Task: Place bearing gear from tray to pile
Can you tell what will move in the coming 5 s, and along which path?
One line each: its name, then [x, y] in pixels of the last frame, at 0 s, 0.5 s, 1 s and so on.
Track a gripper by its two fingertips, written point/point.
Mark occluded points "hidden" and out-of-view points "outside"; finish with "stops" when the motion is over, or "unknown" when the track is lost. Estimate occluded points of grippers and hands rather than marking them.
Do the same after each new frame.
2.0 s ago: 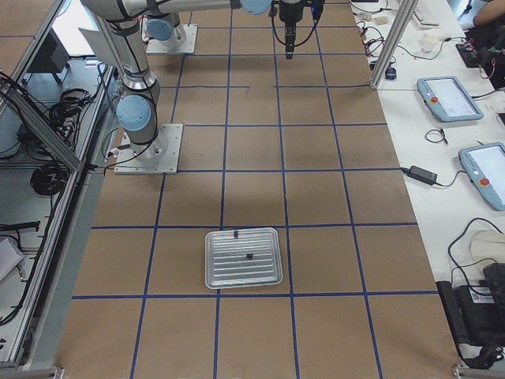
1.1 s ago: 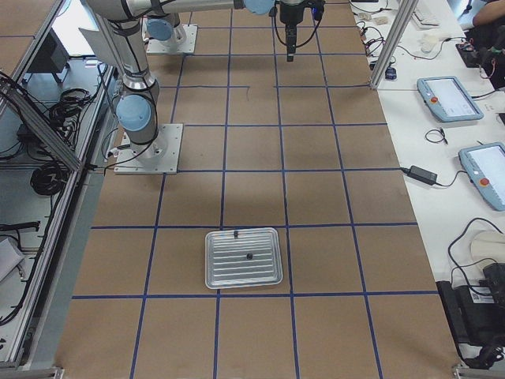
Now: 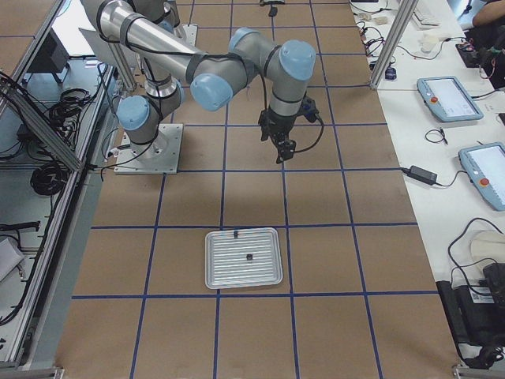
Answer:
small black bearing gear: [236, 234] [236, 234] [236, 234] [236, 234] [236, 234] [236, 234] [242, 222] [262, 185] [271, 142] [276, 96] [277, 82]
robot's right gripper: [265, 140]/[279, 161] [239, 201]/[258, 216] [225, 227]/[244, 238] [224, 232]/[240, 239] [227, 233]/[240, 237] [232, 235]/[236, 236] [237, 230]/[241, 232] [258, 183]/[261, 185] [273, 125]/[275, 128] [277, 89]/[277, 91] [277, 71]/[277, 73]

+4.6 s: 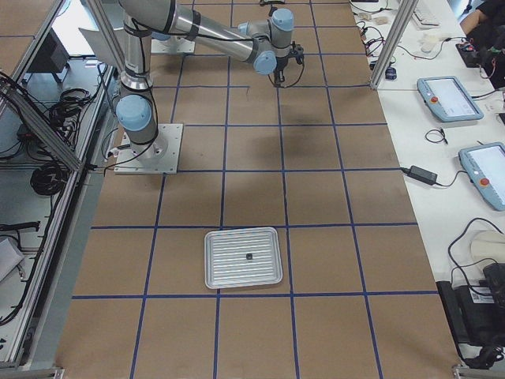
small black bearing gear: [278, 84] [277, 81] [277, 78] [277, 78] [277, 78] [277, 78] [277, 78] [277, 78] [277, 78] [279, 75] [275, 39]
small black bearing gear: [249, 256] [249, 256] [249, 256] [249, 256] [249, 256] [249, 256] [249, 256] hidden hidden hidden [269, 241]
robot's left gripper: outside outside outside [279, 16]/[280, 26] [281, 52]/[283, 63] [279, 67]/[281, 79] [276, 71]/[279, 81] [275, 74]/[276, 81] [276, 75]/[277, 79] [279, 70]/[279, 73] [279, 32]/[279, 35]
robot's right gripper: [276, 83]/[277, 85] [278, 69]/[278, 71] [285, 65]/[286, 75] [294, 86]/[299, 103] [291, 131]/[301, 149] [266, 190]/[278, 212] [251, 232]/[262, 254] [247, 246]/[257, 267] [247, 250]/[255, 267] [248, 257]/[252, 263] [253, 252]/[256, 258]

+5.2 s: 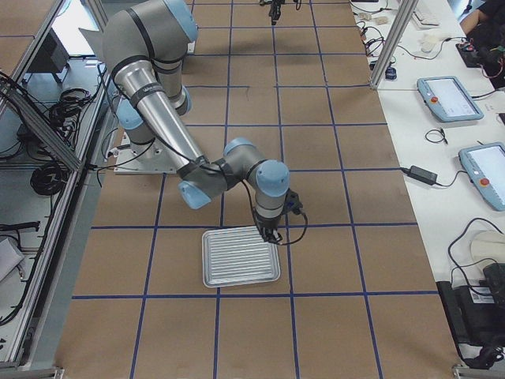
small black bearing gear: [269, 241] [274, 176] [279, 111] [279, 79] [274, 80] [269, 87] [263, 94] [261, 97] stops
robot's left gripper: [274, 21]/[274, 24] [260, 10]/[260, 12] [255, 11]/[256, 13] [256, 8]/[257, 14] outside/[266, 6] [270, 9]/[273, 18] [272, 32]/[277, 41] [268, 61]/[276, 70] [262, 85]/[272, 94] [258, 92]/[268, 100] [259, 95]/[265, 101]
robot's right gripper: [262, 235]/[266, 241] [284, 154]/[287, 159] [284, 92]/[286, 96] [279, 74]/[279, 78] [276, 74]/[277, 78] [283, 66]/[284, 78] [275, 58]/[276, 73] [274, 49]/[275, 65] [284, 46]/[281, 61] stops

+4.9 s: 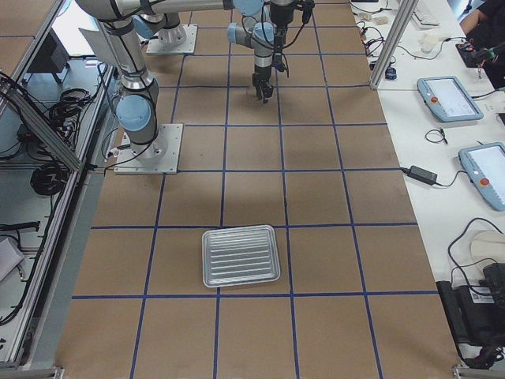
robot's left gripper: [258, 94]/[265, 101] [260, 96]/[263, 99] [267, 75]/[268, 76] [272, 27]/[273, 28] [263, 14]/[263, 16] [259, 18]/[259, 19] [257, 17]/[258, 18] [258, 13]/[258, 19] [261, 6]/[262, 15] outside/[273, 8] outside/[278, 6]

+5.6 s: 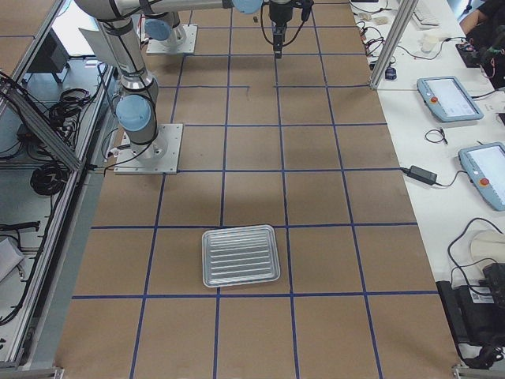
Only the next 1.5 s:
robot's left gripper: outside/[273, 1] outside stops

